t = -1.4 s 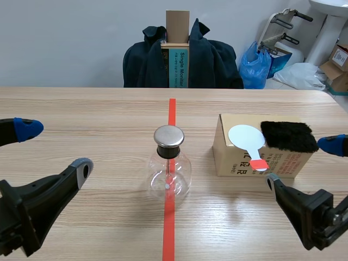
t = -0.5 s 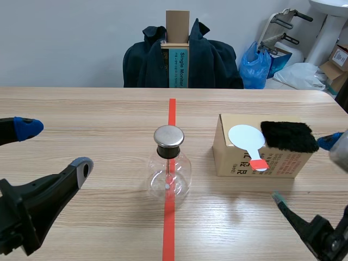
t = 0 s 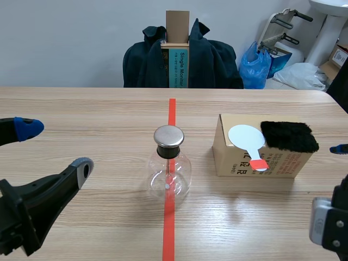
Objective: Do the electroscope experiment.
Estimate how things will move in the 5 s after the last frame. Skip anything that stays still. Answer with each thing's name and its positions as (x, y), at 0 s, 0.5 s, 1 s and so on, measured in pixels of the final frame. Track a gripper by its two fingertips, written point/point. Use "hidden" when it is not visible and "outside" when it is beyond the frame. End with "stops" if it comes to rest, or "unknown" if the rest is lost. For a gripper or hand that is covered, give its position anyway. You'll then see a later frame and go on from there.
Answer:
white round paddle with red-taped handle: (249, 144) (249, 144) (249, 144) (249, 144) (248, 142) (255, 95) (272, 65) (290, 35) (307, 4) (249, 61) (196, 111)
robot's left gripper: (39, 129)/(84, 159) (39, 125)/(85, 155) (39, 125)/(85, 155) (39, 125)/(85, 155) (39, 125)/(85, 155) (39, 125)/(85, 155) (82, 166)/(82, 166) (133, 180)/(133, 180) (138, 182)/(138, 182) (148, 189)/(148, 189) (147, 188)/(147, 188)
robot's right gripper: (322, 212)/(334, 152) (269, 199)/(284, 153) (249, 179)/(264, 136) (250, 173)/(262, 137) (254, 156)/(254, 156) (267, 111)/(267, 111) outside outside (315, 31)/(316, 30) (236, 115)/(236, 114) (215, 126)/(215, 126)

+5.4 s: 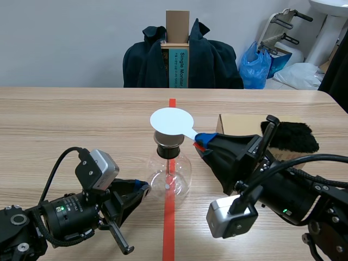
white round paddle with red-taped handle: (176, 126) (170, 132) (204, 113) (205, 112) (189, 120) (172, 130) (168, 133) (170, 132) (188, 120) (210, 108) (265, 86)
robot's right gripper: (199, 141)/(199, 140) (194, 148)/(194, 147) (219, 128)/(219, 127) (236, 121)/(237, 120) (205, 137)/(205, 137) (195, 147)/(195, 146) (193, 149)/(193, 148) (194, 147)/(195, 146) (207, 136)/(207, 135) (226, 122)/(226, 122) (275, 101)/(276, 100)

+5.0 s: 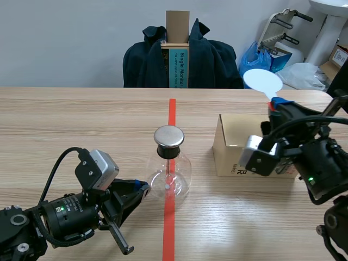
white round paddle with red-taped handle: (265, 86) (341, 4) hidden hidden hidden (308, 134) (302, 139) (284, 141) (286, 139) (298, 139) (302, 140)
robot's left gripper: (146, 187)/(146, 187) (146, 187)/(146, 187) (131, 185)/(131, 185) (88, 195)/(88, 195) (63, 140)/(95, 196) stops
robot's right gripper: (275, 101)/(276, 100) outside outside outside outside (339, 129)/(340, 129) (306, 159)/(307, 158) (307, 157)/(307, 157) (284, 156)/(285, 155) (293, 155)/(294, 155) (318, 158)/(319, 158)

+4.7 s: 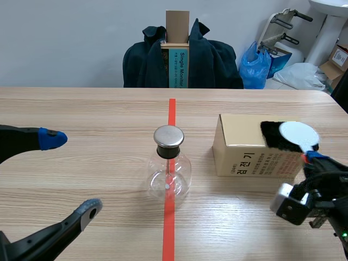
white round paddle with red-taped handle: (301, 140) (302, 141) (304, 141) (301, 142) (292, 141) (295, 136) hidden hidden hidden (232, 50) (208, 122)
robot's left gripper: (62, 141)/(94, 196) (62, 141)/(94, 196) (62, 141)/(94, 196) (62, 141)/(94, 196) (62, 145)/(94, 199) (62, 144)/(95, 199) (62, 148)/(93, 202) (92, 181)/(92, 181) (122, 182)/(122, 182) (129, 186)/(129, 186) (129, 186)/(129, 186)
robot's right gripper: (302, 154)/(302, 154) (292, 159)/(292, 158) (304, 159)/(304, 159) (287, 161)/(287, 160) (312, 160)/(312, 160) (293, 159)/(293, 159) outside outside outside (237, 82)/(237, 81) (220, 136)/(220, 135)

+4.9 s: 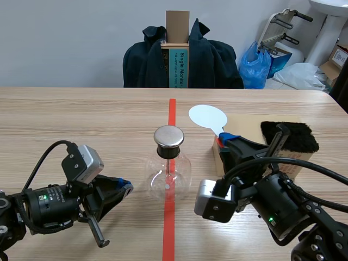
white round paddle with red-taped handle: (210, 122) (200, 124) (190, 127) (191, 126) (237, 114) (195, 124) (171, 135) (176, 132) (235, 114) (196, 122) (178, 130)
robot's right gripper: (221, 137)/(221, 136) (203, 141)/(203, 140) (187, 154)/(187, 153) (206, 141)/(206, 141) (243, 129)/(243, 128) (205, 142)/(206, 141) (189, 152)/(190, 151) (193, 149)/(193, 149) (242, 129)/(242, 129) (210, 139)/(210, 139) (195, 148)/(195, 147)

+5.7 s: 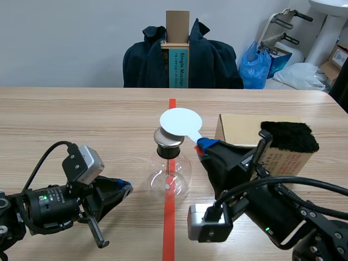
white round paddle with red-taped handle: (184, 127) (190, 125) (208, 119) (212, 119) (176, 132) (174, 133) (182, 129) (189, 125) (182, 128) (171, 133) (217, 114)
robot's right gripper: (200, 145)/(200, 144) (205, 142)/(205, 141) (219, 135)/(220, 134) (219, 135)/(220, 135) (190, 152)/(190, 151) (191, 151)/(191, 150) (231, 131)/(232, 131) (211, 139)/(212, 138) (189, 150)/(190, 149) (190, 149)/(190, 149) (228, 129)/(229, 128)

